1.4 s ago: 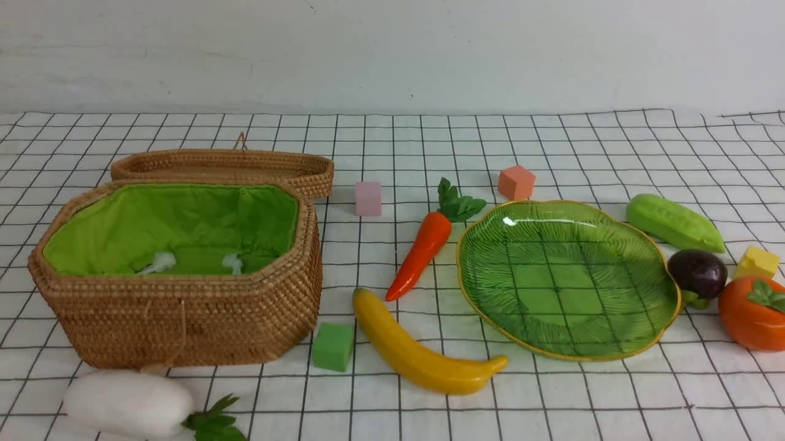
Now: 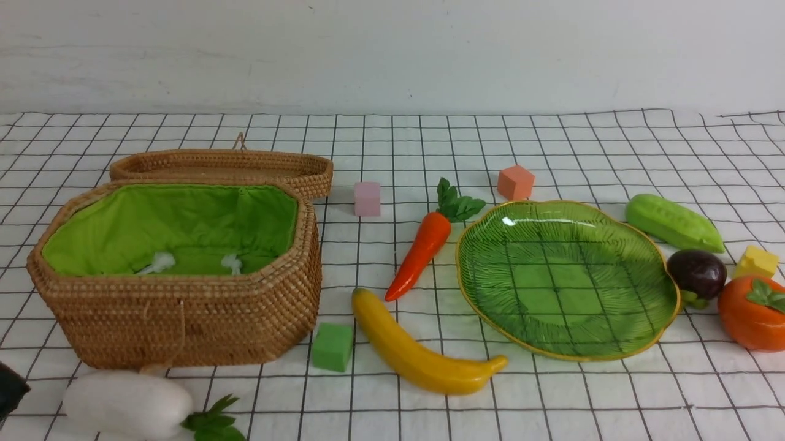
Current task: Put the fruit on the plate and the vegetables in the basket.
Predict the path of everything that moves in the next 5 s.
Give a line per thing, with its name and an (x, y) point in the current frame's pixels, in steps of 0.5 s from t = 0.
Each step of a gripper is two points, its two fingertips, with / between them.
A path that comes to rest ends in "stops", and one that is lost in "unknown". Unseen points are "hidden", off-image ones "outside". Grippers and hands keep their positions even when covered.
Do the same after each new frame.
white radish: (142, 407) (142, 407) (142, 407) (142, 407) (142, 407) (142, 407) (142, 407) (142, 409) (150, 258) (140, 218) (183, 246)
robot's left gripper: (2, 380)/(6, 376) (137, 359)/(137, 359) (179, 414)/(179, 414) outside (86, 433)/outside (130, 370)/outside (158, 377)/outside (144, 393)/outside (144, 239)/(169, 305) (160, 167)/(185, 224) (167, 198)/(207, 241)

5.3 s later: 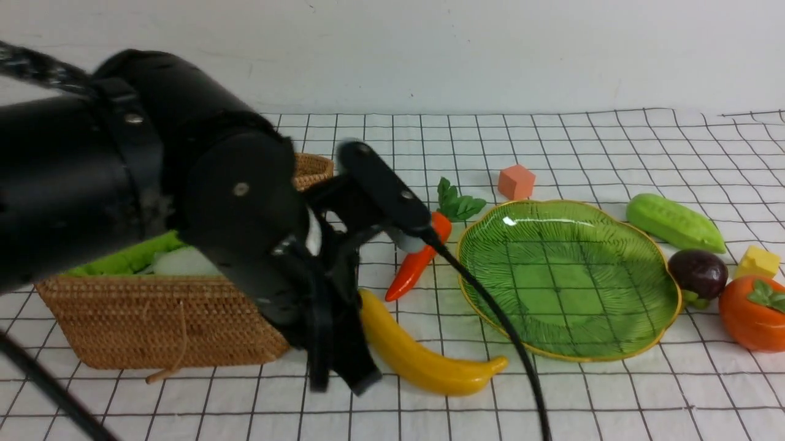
yellow banana: (418, 355) (418, 355) (415, 359) (524, 277) (567, 288) (564, 303) stops
orange carrot: (427, 243) (427, 243) (427, 243) (427, 243) (427, 243) (427, 243) (427, 243) (427, 243) (428, 243) (409, 241) (315, 228)
robot's left gripper: (324, 324)/(324, 324) (432, 340)/(429, 388) (444, 374)/(441, 404) (543, 286)/(547, 322) (614, 282)/(623, 313) (608, 293)/(616, 324) (597, 267)/(628, 317) (427, 260)/(440, 268) (405, 255)/(433, 274) (396, 254)/(413, 266) (320, 125)/(338, 146)

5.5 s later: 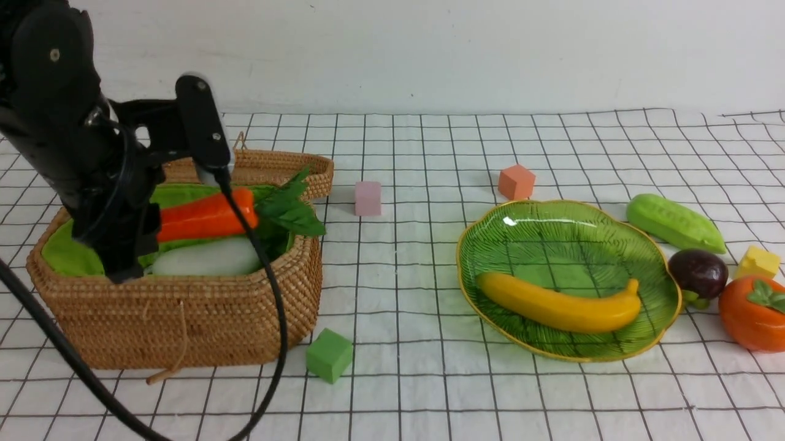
orange persimmon: (757, 312) (757, 312) (757, 312) (757, 312) (752, 308) (742, 303) (690, 287) (608, 262) (585, 253) (574, 252) (565, 248)
dark purple mangosteen: (697, 276) (697, 276) (697, 276) (697, 276) (694, 268) (690, 260) stops
robot's left gripper: (142, 219)/(148, 245) (113, 212)/(127, 259) (207, 190)/(207, 190) (97, 389)/(97, 389) (55, 359)/(55, 359) (59, 336)/(59, 336) (64, 350)/(64, 350) stops
robot's right gripper: outside outside (714, 295)/(732, 280) (751, 248)/(777, 246) (771, 287)/outside (727, 283)/(763, 315) (763, 274)/outside (558, 214)/(593, 224) (576, 195)/(616, 209) outside (725, 229)/(773, 259)

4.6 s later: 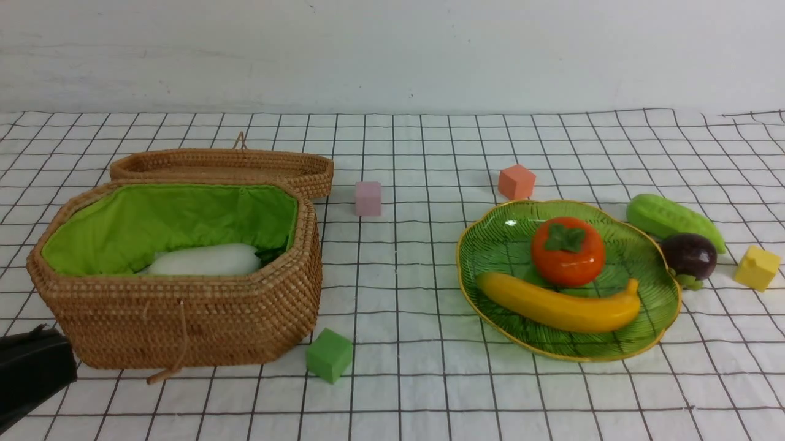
dark purple mangosteen: (688, 258) (688, 258) (691, 260) (695, 261) (698, 262) (694, 257) (693, 256) (624, 239) (555, 221) (495, 237) (506, 251)
robot's left gripper: (66, 352)/(66, 352) (66, 352)/(67, 353) (66, 352)/(67, 353) (69, 373)/(71, 374) (67, 361)/(69, 363) (65, 352)/(68, 354) (65, 351)/(68, 354) (64, 350)/(68, 354) (61, 332)/(65, 335) (58, 314)/(62, 318) (81, 345)/(85, 350)
robot's right gripper: outside (699, 237)/(748, 268) (681, 242)/(729, 267) (678, 245)/(723, 270) (678, 246)/(722, 272) (672, 249)/(715, 275) (669, 250)/(710, 276) (675, 249)/(718, 273) (603, 179)/(646, 192) (477, 212)/(524, 204) (592, 152)/(617, 151)

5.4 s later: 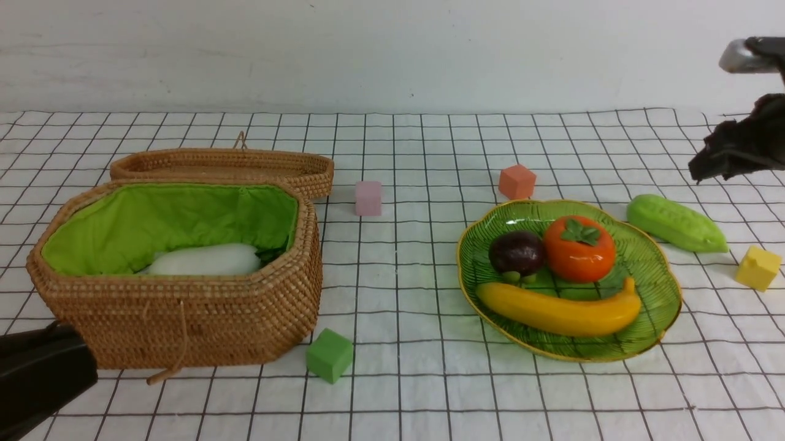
green cucumber: (676, 223) (676, 224) (685, 213) (669, 154) (374, 149) (194, 182) (159, 250) (157, 268) stops
robot's left gripper: (84, 348)/(88, 354) (84, 348)/(88, 354) (87, 371)/(92, 379) (85, 368)/(90, 377) outside outside outside outside outside outside outside
robot's right gripper: (690, 170)/(717, 168) (665, 216)/(699, 195) (660, 243)/(683, 229) (663, 169)/(692, 164) (360, 165)/(389, 140) (142, 204)/(175, 162) (131, 220)/(184, 165) (398, 250)/(431, 212) (668, 416)/(674, 412) outside outside

